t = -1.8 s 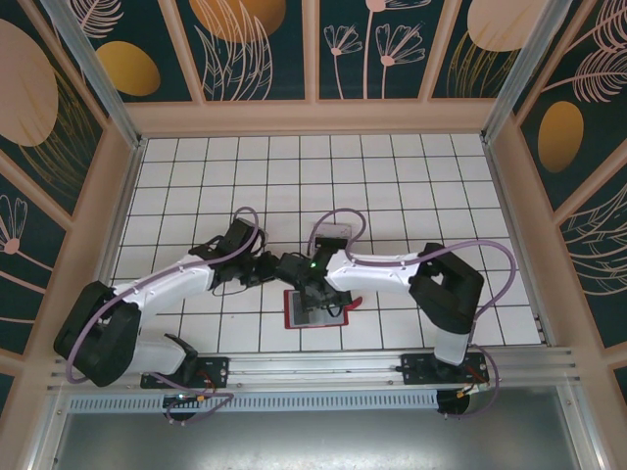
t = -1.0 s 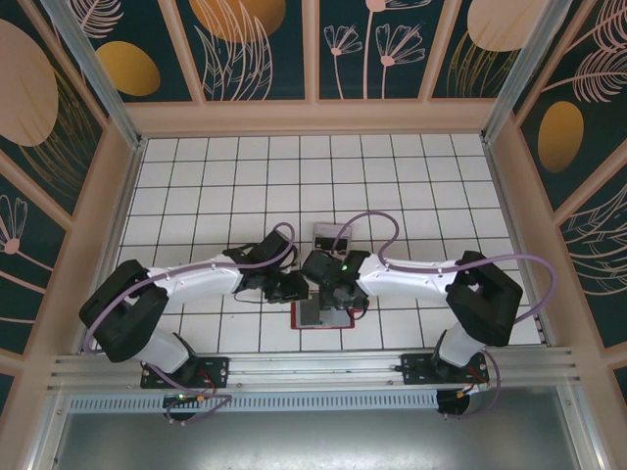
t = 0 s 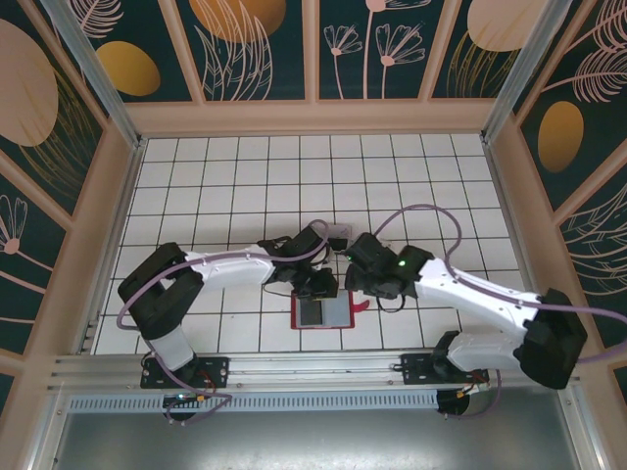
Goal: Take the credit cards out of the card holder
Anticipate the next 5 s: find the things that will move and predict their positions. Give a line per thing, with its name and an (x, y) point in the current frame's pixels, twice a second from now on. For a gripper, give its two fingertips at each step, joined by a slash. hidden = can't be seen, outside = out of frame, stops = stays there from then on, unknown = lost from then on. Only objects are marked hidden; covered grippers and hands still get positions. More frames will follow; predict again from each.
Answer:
robot's left gripper: (331, 297)/(336, 296) (339, 299)/(344, 298) (335, 283)/(340, 282) (300, 291)/(305, 290) (296, 300)/(301, 299) (296, 302)/(301, 301) (294, 306)/(299, 305) (293, 307)/(299, 306) (292, 304)/(297, 303) (296, 300)/(304, 299) (292, 305)/(300, 304)
robot's right gripper: (351, 278)/(373, 282) (355, 265)/(376, 270) (344, 264)/(363, 268) (326, 276)/(340, 279) (318, 298)/(325, 299) (319, 303)/(327, 304) (318, 303)/(327, 304) (321, 304)/(327, 304) (323, 297)/(329, 298) (320, 291)/(328, 292) (323, 302)/(331, 304)

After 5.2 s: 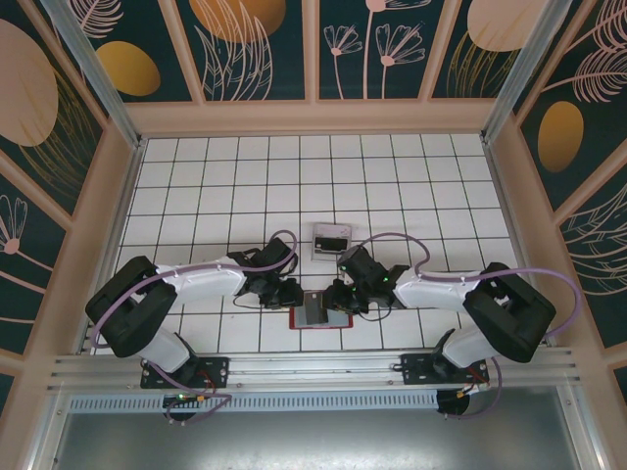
black credit card: (316, 308) (315, 307) (315, 307) (315, 308) (315, 308) (324, 297) (334, 286) (336, 270) (333, 251) (331, 242) (332, 245)
robot's left gripper: (292, 305)/(300, 304) (293, 305)/(299, 304) (293, 305)/(300, 305) (295, 305)/(301, 305) (295, 305)/(301, 305) (295, 305)/(301, 305) (294, 305)/(300, 304) (294, 294)/(301, 293) (283, 286)/(290, 284) (275, 284)/(281, 282) (275, 285)/(282, 283)
robot's right gripper: (322, 303)/(330, 304) (318, 303)/(324, 304) (317, 301)/(324, 303) (319, 305)/(324, 306) (321, 305)/(322, 306) (332, 299)/(332, 299) (344, 287)/(344, 287) (341, 254)/(342, 254) (340, 240)/(340, 240) (335, 230)/(335, 229) (334, 237)/(334, 237)

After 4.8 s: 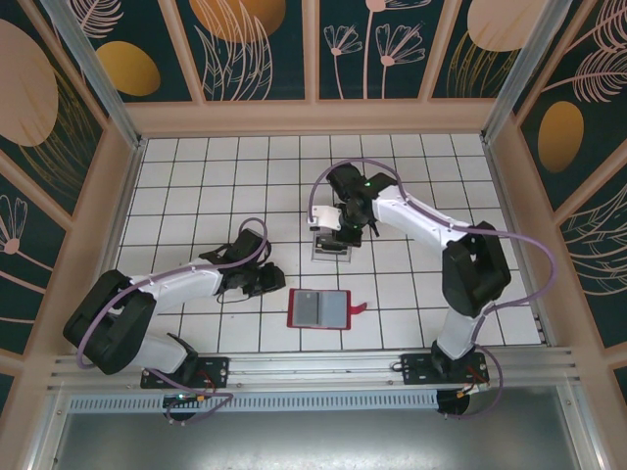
robot's left gripper: (275, 285)/(282, 283) (273, 289)/(280, 287) (272, 288)/(279, 285) (270, 284)/(276, 282) (262, 275)/(268, 272) (250, 274)/(256, 271) (251, 277)/(257, 274) (251, 277)/(257, 274) (251, 276)/(257, 273) (252, 274)/(258, 271) (266, 279)/(271, 277)
robot's right gripper: (336, 234)/(336, 234) (330, 239)/(330, 239) (330, 228)/(330, 221) (322, 227)/(327, 218) (310, 268)/(319, 265) (296, 301)/(312, 299) (293, 304)/(311, 301) (293, 302)/(303, 300) (294, 301)/(300, 300) (296, 299)/(297, 298) (299, 293)/(299, 293)

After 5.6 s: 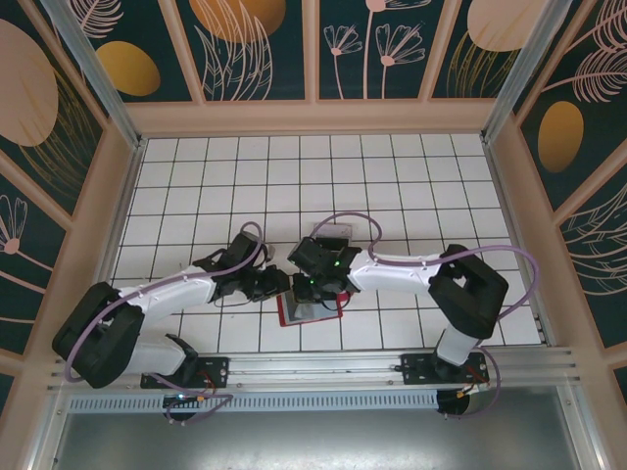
robot's left gripper: (284, 290)/(290, 287) (289, 301)/(295, 299) (290, 298)/(296, 296) (285, 296)/(290, 294) (281, 298)/(286, 296) (282, 299)/(286, 298) (281, 303)/(285, 302) stops
robot's right gripper: (296, 295)/(298, 295) (299, 291)/(307, 291) (326, 296)/(337, 296) (311, 287)/(322, 287) (312, 305)/(321, 305) (305, 293)/(311, 293) (302, 294)/(306, 294) (300, 295)/(304, 295) (302, 294)/(307, 295) (309, 292)/(316, 292) (311, 296)/(318, 296)

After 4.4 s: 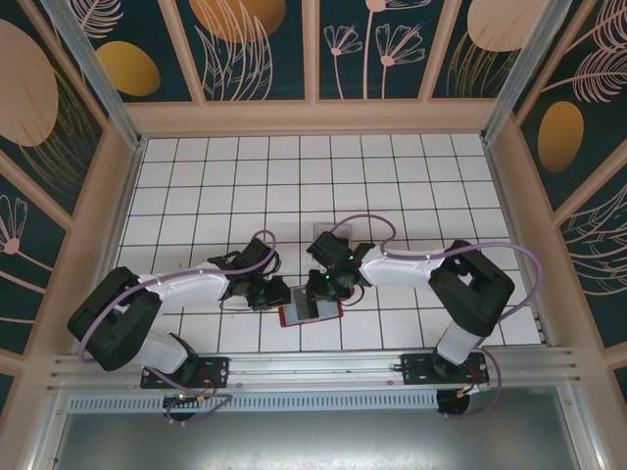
black credit card: (306, 304) (306, 304) (305, 304) (304, 304) (308, 301) (316, 293) (322, 271) (328, 248) (331, 240) stops
robot's left gripper: (283, 304)/(288, 302) (283, 304)/(287, 302) (282, 304)/(287, 303) (283, 304)/(287, 303) (282, 304)/(287, 303) (282, 304)/(287, 302) (280, 302)/(285, 301) (272, 300)/(278, 299) (269, 299)/(276, 298) (269, 291)/(275, 290) (268, 291)/(275, 290)
robot's right gripper: (309, 294)/(314, 294) (313, 296)/(319, 296) (308, 298)/(315, 298) (308, 298)/(312, 298) (312, 296)/(313, 296) (323, 289)/(323, 289) (330, 269)/(331, 269) (329, 235)/(329, 235) (333, 231)/(333, 230) (332, 231)/(332, 231) (330, 239)/(330, 239)

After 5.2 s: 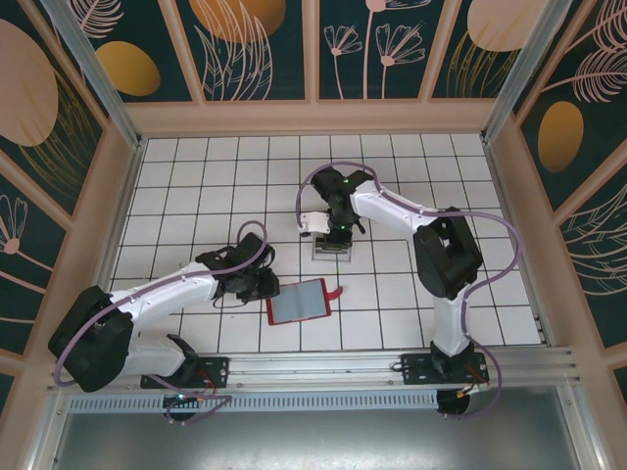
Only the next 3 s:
robot's left gripper: (268, 291)/(275, 290) (263, 286)/(272, 284) (224, 245)/(257, 237) (168, 229)/(202, 217) (158, 227)/(193, 216) (163, 216)/(197, 208) (166, 215)/(201, 207)
robot's right gripper: (330, 242)/(330, 239) (331, 225)/(332, 214) (363, 213)/(388, 187) (419, 223)/(453, 224) (429, 210)/(463, 216) stops

